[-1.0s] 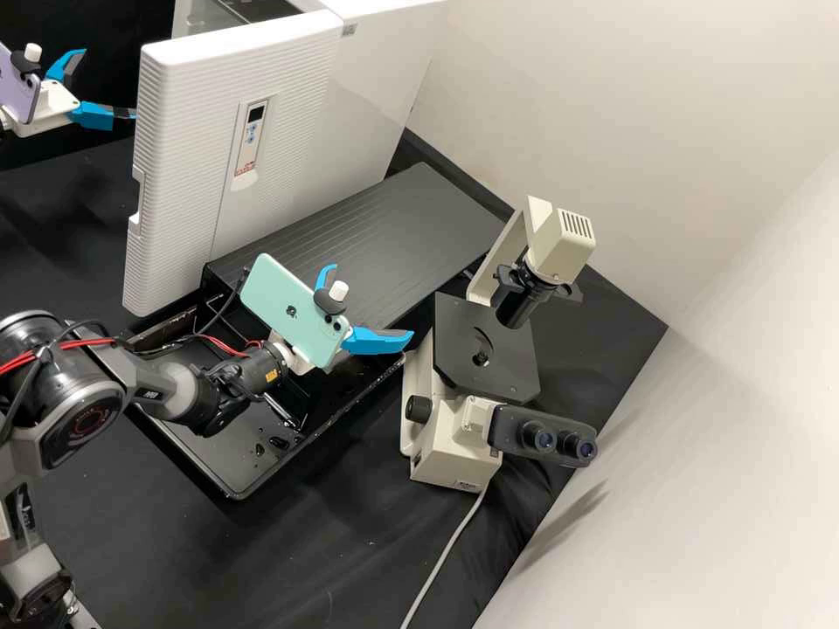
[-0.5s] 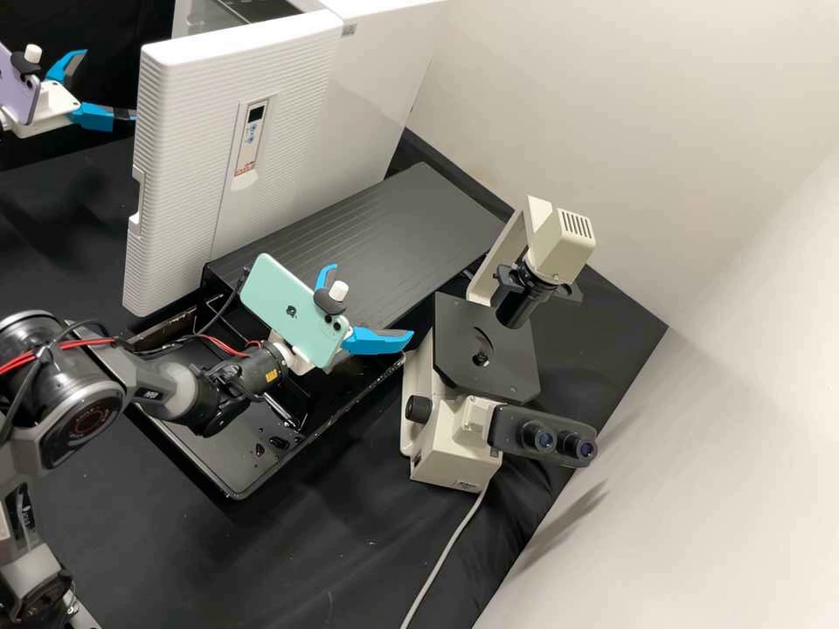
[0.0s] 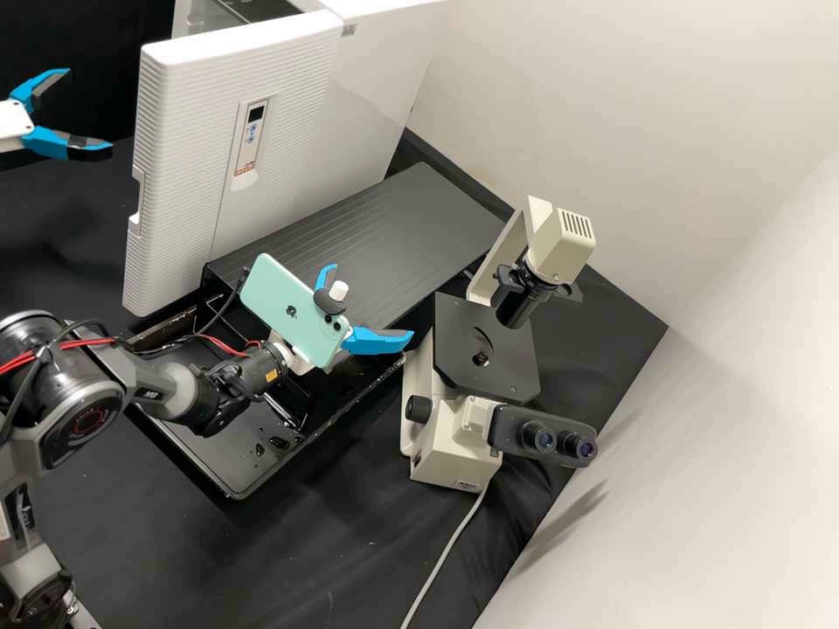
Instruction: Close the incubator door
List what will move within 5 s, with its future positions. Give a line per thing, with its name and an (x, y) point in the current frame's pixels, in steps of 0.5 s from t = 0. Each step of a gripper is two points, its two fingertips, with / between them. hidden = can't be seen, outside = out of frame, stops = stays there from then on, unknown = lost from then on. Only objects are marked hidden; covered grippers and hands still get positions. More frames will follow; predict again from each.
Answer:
white ribbed incubator door: (227, 153) (227, 153) (227, 153) (227, 153) (227, 153) (227, 153) (227, 153) (226, 153) (214, 143) (199, 121) (199, 106)
left gripper: (71, 69)/(113, 149) (68, 156)/(60, 242) (89, 190)/(45, 286) (108, 180)/(50, 270) (106, 211)/(40, 300) (120, 248)/(29, 331) (164, 229)/(68, 307) (186, 214)/(101, 290) (178, 190)/(119, 266) (151, 140)/(143, 203) (134, 121)/(149, 182)

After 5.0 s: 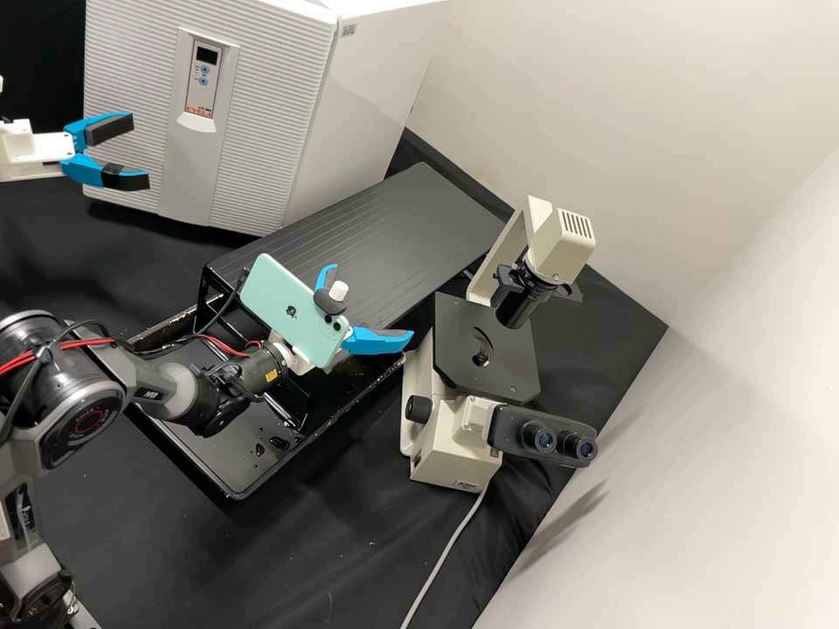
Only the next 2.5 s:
white ribbed incubator door: (199, 106) (206, 98) (210, 94) stops
left gripper: (134, 121)/(149, 182) (67, 66)/(136, 132) (81, 84)/(144, 152) (78, 68)/(146, 131) (75, 53)/(147, 111) (73, 43)/(148, 98)

